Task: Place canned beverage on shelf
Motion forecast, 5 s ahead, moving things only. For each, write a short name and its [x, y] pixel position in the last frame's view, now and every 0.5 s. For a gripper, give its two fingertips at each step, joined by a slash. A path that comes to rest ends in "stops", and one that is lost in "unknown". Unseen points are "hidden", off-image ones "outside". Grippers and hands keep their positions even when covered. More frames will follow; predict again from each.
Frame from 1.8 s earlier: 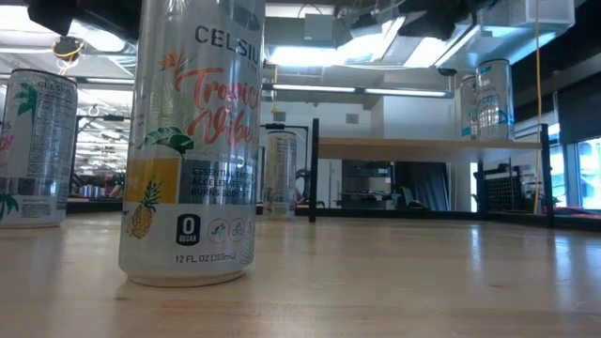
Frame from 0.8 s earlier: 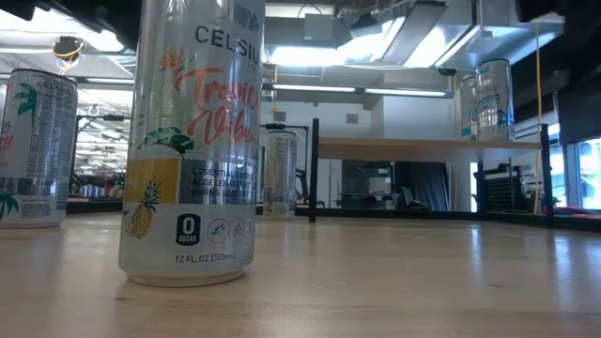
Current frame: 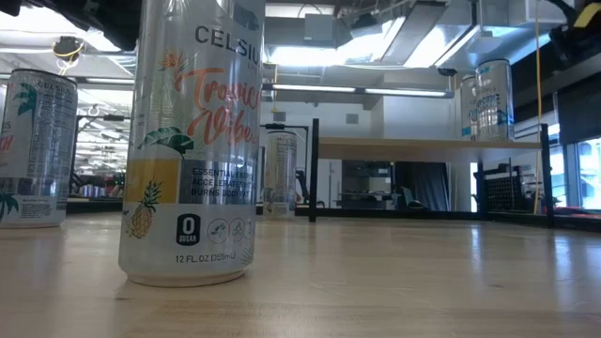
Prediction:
blue Red Bull can: hidden hidden [538, 118] [488, 157] [491, 165] [490, 164] [490, 164] [489, 164] [486, 164] [496, 134] [492, 139]
robot's left gripper: [241, 63]/[231, 31] [241, 63]/[231, 31] [244, 57]/[233, 22] [249, 55]/[235, 19] [246, 42]/outside [245, 43]/[220, 1] [254, 54]/[237, 17] [255, 54]/[238, 18] [255, 55]/[238, 18] [255, 55]/[238, 19] [252, 53]/[234, 15]
robot's right gripper: outside outside [540, 67]/[510, 84] [509, 118]/[467, 124] [518, 119]/[454, 127] [529, 25]/[470, 68] [477, 52]/[482, 88] [474, 79]/[473, 112] [481, 107]/[476, 126] [512, 62]/[484, 84] [502, 79]/[463, 99]

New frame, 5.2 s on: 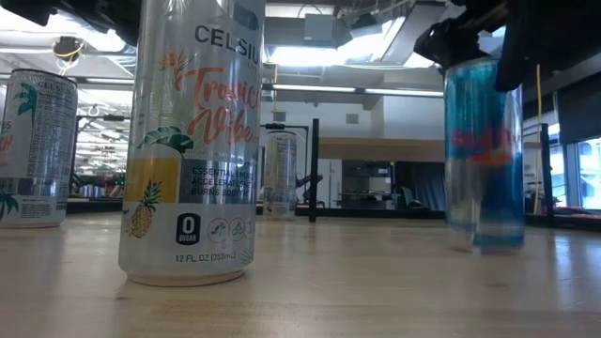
blue Red Bull can: [484, 156] [483, 133] [482, 110] [473, 84] [431, 44] [436, 66] [440, 88] [444, 108] [448, 115] stops
robot's left gripper: [252, 53]/[235, 15] [252, 54]/[235, 15] [252, 55]/[234, 17] [250, 57]/[231, 20] [243, 57]/[217, 18] [221, 62]/[187, 15] [228, 62]/[204, 19] [237, 67]/[215, 32] stops
robot's right gripper: [503, 87]/[454, 109] [488, 81]/[451, 111] [490, 120]/[461, 139] [471, 41]/[450, 57] [435, 35]/[428, 45] [439, 54]/[435, 62] [443, 77]/[440, 82] [442, 102]/[442, 106] [445, 109]/[446, 111] [442, 104]/[443, 107] [424, 73]/[428, 77]

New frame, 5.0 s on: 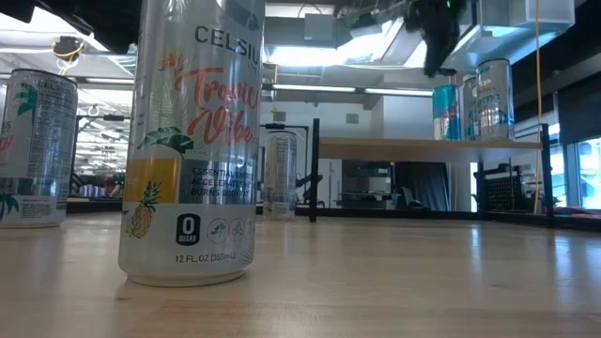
robot's left gripper: [236, 67]/[216, 30] [246, 76]/[241, 51] [245, 45]/[248, 34] [237, 58]/[246, 58] [208, 103]/[226, 104] [183, 119]/[202, 123] [180, 136]/[201, 135] [178, 153]/[197, 155] [182, 155]/[194, 155] [193, 139]/[201, 136] [259, 97]/[268, 86]
robot's right gripper: [424, 73]/[428, 77] [378, 16]/[372, 34] [380, 39]/[365, 56] [368, 34]/[350, 45] [392, 57]/[370, 73] [388, 60]/[369, 80] [388, 62]/[369, 81] [388, 62]/[368, 80] [384, 57]/[365, 75] [379, 51]/[361, 70] [411, 89]/[374, 110]

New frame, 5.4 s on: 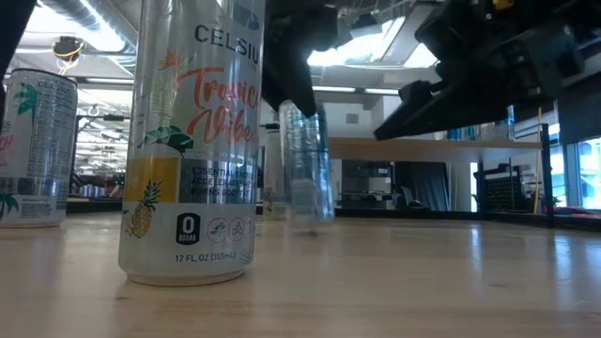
robot's left gripper: [299, 125]/[309, 114] [303, 129]/[317, 113] [292, 101]/[301, 88] [263, 121]/[275, 119] [294, 141]/[306, 130] [288, 143]/[300, 130] [278, 151]/[291, 140] [266, 159]/[274, 144] [275, 141]/[292, 134] [279, 139]/[293, 127] [274, 144]/[286, 128]
robot's right gripper: [405, 129]/[378, 135] [401, 123]/[375, 129] [410, 115]/[377, 125] [393, 102]/[350, 120] [352, 130]/[327, 138] [353, 139]/[330, 144] [355, 152]/[334, 154] [354, 166]/[346, 161] [363, 111]/[332, 126] [351, 141]/[332, 146] [346, 146]/[341, 145]

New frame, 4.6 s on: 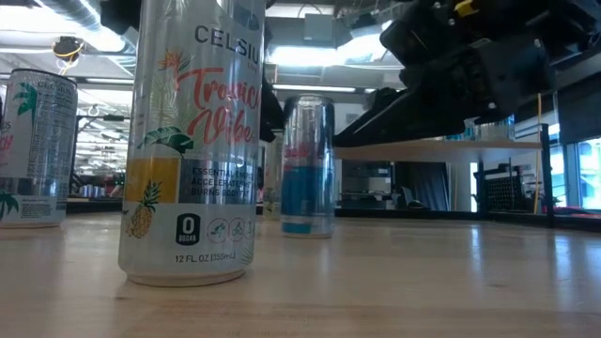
blue Red Bull can: [308, 166] [312, 166] [312, 166] [310, 166] [310, 166] [319, 155] [374, 103] [438, 78] [441, 89] [444, 99] [446, 104]
robot's left gripper: [276, 142]/[290, 130] [268, 148]/[278, 135] [252, 168]/[259, 160] [254, 166]/[262, 159] stops
robot's right gripper: [351, 140]/[334, 145] [355, 146]/[348, 146] [326, 63]/[322, 82] [299, 102]/[303, 113] [299, 112]/[302, 121] [297, 124]/[299, 128] [366, 51]/[365, 59] [426, 46]/[426, 52] [430, 65]/[433, 69] [429, 82]/[435, 83] [426, 87]/[432, 88]

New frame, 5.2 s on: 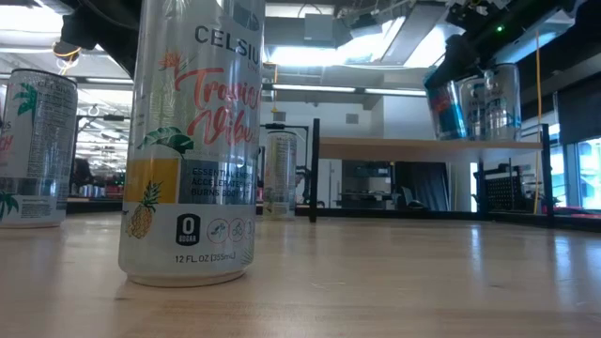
robot's left gripper: [256, 163]/[262, 154] [256, 163]/[262, 154] [256, 163]/[262, 154] [256, 163]/[262, 154] [256, 163]/[262, 154] [256, 163]/[262, 154] [256, 163]/[262, 154] [256, 163]/[262, 154] [256, 163]/[262, 154] [256, 163]/[262, 154] [274, 124]/[274, 114]
robot's right gripper: [427, 88]/[435, 88] [426, 88]/[434, 88] [426, 88]/[434, 87] [427, 90]/[440, 87] [425, 76]/[438, 76] [412, 73]/[423, 69] [410, 99]/[415, 80] [421, 113]/[422, 86] [434, 115]/[434, 87] [430, 113]/[433, 86] [387, 76]/[395, 64]

